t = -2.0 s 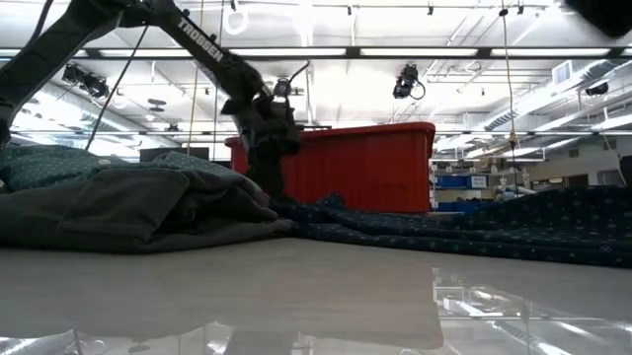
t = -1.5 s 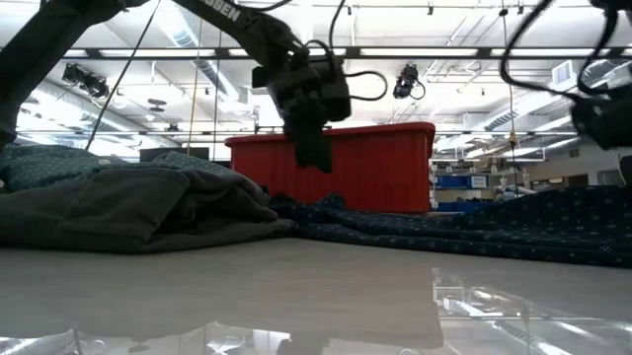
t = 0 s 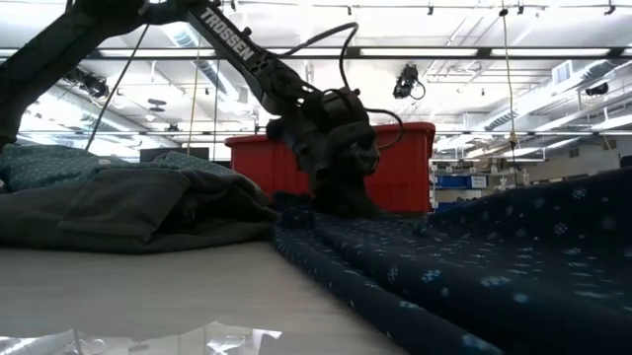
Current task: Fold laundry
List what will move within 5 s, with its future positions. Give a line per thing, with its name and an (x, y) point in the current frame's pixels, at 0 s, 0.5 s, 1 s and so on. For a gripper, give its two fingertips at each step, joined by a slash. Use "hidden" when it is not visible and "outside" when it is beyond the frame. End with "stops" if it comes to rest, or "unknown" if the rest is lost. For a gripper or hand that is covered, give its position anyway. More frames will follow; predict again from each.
robot's left gripper: (365, 239)/(371, 231) (360, 239)/(366, 230) (353, 238)/(360, 230) (354, 236)/(360, 227) (360, 177)/(365, 166) (314, 194)/(320, 186) (329, 146)/(333, 137) (355, 177)/(359, 165) (362, 188)/(360, 185) (357, 195)/(356, 190) (346, 212)/(346, 209)
robot's right gripper: outside outside outside outside outside outside (622, 142)/(622, 156) (443, 166)/(456, 176) (425, 164)/(437, 174) (425, 164)/(434, 172) (419, 158)/(427, 166)

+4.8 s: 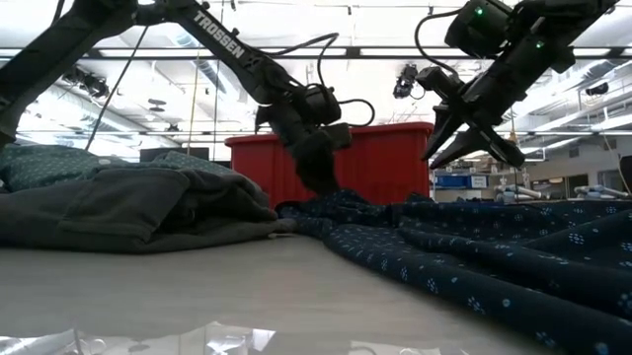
navy patterned shirt: (494, 252) (491, 251) (488, 249) (485, 246) (481, 242) (476, 238) (472, 235) (475, 238) (489, 250) stops
robot's left gripper: (343, 208)/(343, 204) (342, 222)/(342, 222) (348, 163)/(348, 163) (356, 151)/(356, 151) (345, 150)/(345, 150) (344, 112)/(343, 111) (312, 142)/(312, 142) (326, 118)/(326, 118) (367, 185)/(368, 183) (354, 155)/(358, 147) (364, 111)/(360, 98)
robot's right gripper: (421, 161)/(430, 169) (419, 155)/(427, 163) (428, 158)/(442, 171) (411, 186)/(433, 201) (420, 167)/(421, 168) (410, 127)/(410, 129) (412, 136)/(413, 138) (380, 156)/(381, 158) (425, 195)/(427, 197) (426, 184)/(449, 201) (548, 139)/(531, 162)

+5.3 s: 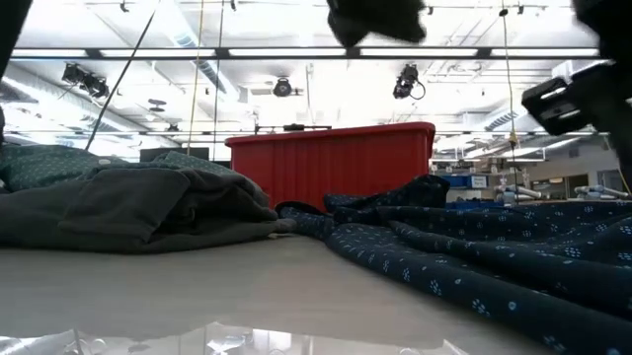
navy patterned shirt: (491, 251) (491, 251) (491, 251) (500, 215) (508, 179) (491, 163) (440, 219) (375, 199) (431, 205) (478, 215) (499, 225)
robot's left gripper: (414, 37)/(411, 14) (575, 33)/outside outside outside outside outside (344, 123)/(344, 123) (322, 153)/(322, 153) (324, 232)/(326, 231) (404, 200)/(405, 199) (403, 102)/(413, 79)
robot's right gripper: outside/(628, 164) outside outside outside outside outside (464, 129)/(464, 129) (402, 158)/(403, 162) (414, 220)/(428, 232) (540, 198)/(549, 219) (608, 75)/(584, 117)

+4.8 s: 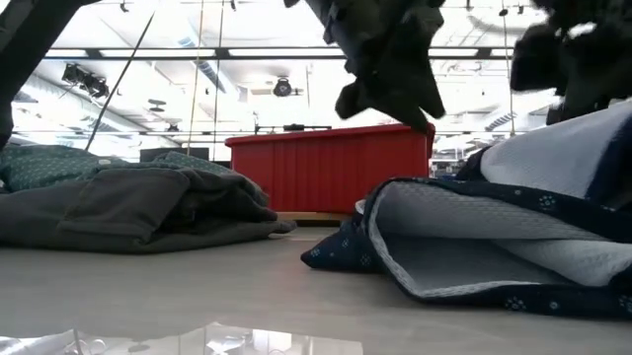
navy patterned shirt: (499, 225) (499, 225) (499, 221) (499, 204) (499, 186) (497, 174) (490, 181) (487, 206) (484, 224) stops
robot's left gripper: (427, 125)/(440, 112) (368, 91)/(335, 62) (387, 116)/(264, 96) (438, 175)/(383, 184) (416, 219)/(407, 221) outside outside (391, 132)/(391, 132) (368, 169)/(378, 155) (336, 152)/(337, 137) (297, 200)/(299, 186)
robot's right gripper: (571, 115)/(564, 149) outside outside outside outside outside (529, 47)/(529, 47) (483, 132)/(483, 132) (484, 176)/(500, 178) (400, 115)/(401, 130) (417, 194)/(418, 193)

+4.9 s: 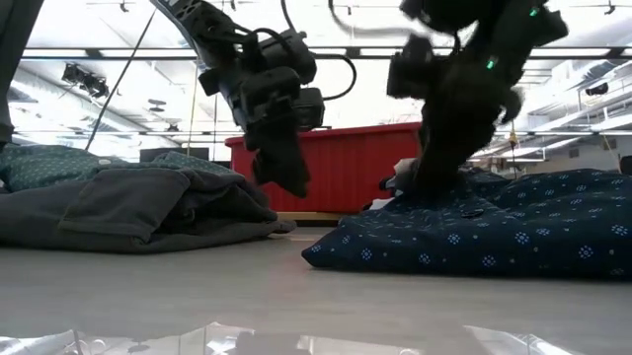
navy patterned shirt: (484, 224) (484, 220) (484, 221) (484, 224) (484, 224) (484, 224) (482, 224) (473, 224) (464, 224) stops
robot's left gripper: (304, 195)/(306, 180) (305, 191)/(311, 175) (302, 183)/(306, 168) (296, 181)/(298, 166) (307, 177)/(293, 172) (374, 203)/(364, 212) (379, 228)/(375, 235) (379, 151)/(379, 151) (436, 143)/(436, 143) (366, 168)/(364, 166) (316, 122)/(295, 105)
robot's right gripper: (410, 193)/(408, 195) (414, 159)/(418, 158) (390, 125)/(399, 136) (387, 210)/(397, 214) (378, 133)/(387, 141) (409, 183)/(413, 183) (422, 190)/(423, 189) (425, 173)/(426, 173) (454, 158)/(455, 158) (439, 130)/(441, 132) (449, 58)/(448, 68)

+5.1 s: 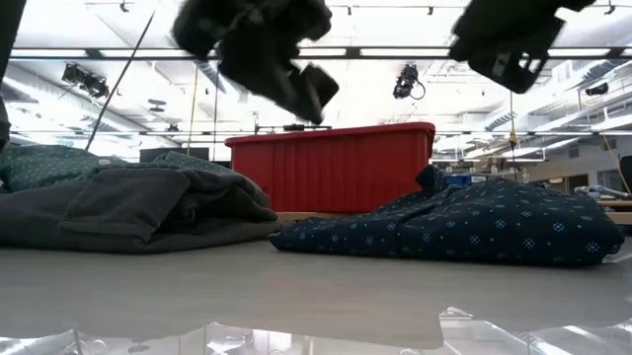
navy patterned shirt: (462, 224) (459, 224) (456, 225) (433, 218) (397, 206) (376, 201) (378, 204) (431, 204) (516, 203) (574, 203) (591, 206)
teal patterned garment: (99, 172) (99, 172) (99, 172) (99, 172) (99, 172) (99, 172) (99, 172) (99, 172) (99, 172) (94, 172) (83, 173)
robot's left gripper: (318, 121)/(291, 106) (348, 176)/(293, 179) (340, 260)/(321, 268) (302, 129)/(299, 127) (356, 75)/(356, 74) (351, 172)/(353, 171) (354, 171)/(359, 168) (332, 112)/(339, 105) (309, 113)/(317, 106) (312, 96)/(321, 87) (215, 159)/(218, 159)
robot's right gripper: (454, 46)/(450, 64) (561, 186)/(524, 197) (567, 284)/(547, 271) outside/(630, 67) (440, 95)/(440, 95) (430, 200)/(431, 200) (393, 130)/(401, 136) (373, 196)/(375, 199) (470, 221)/(471, 223) outside (586, 113)/(584, 117)

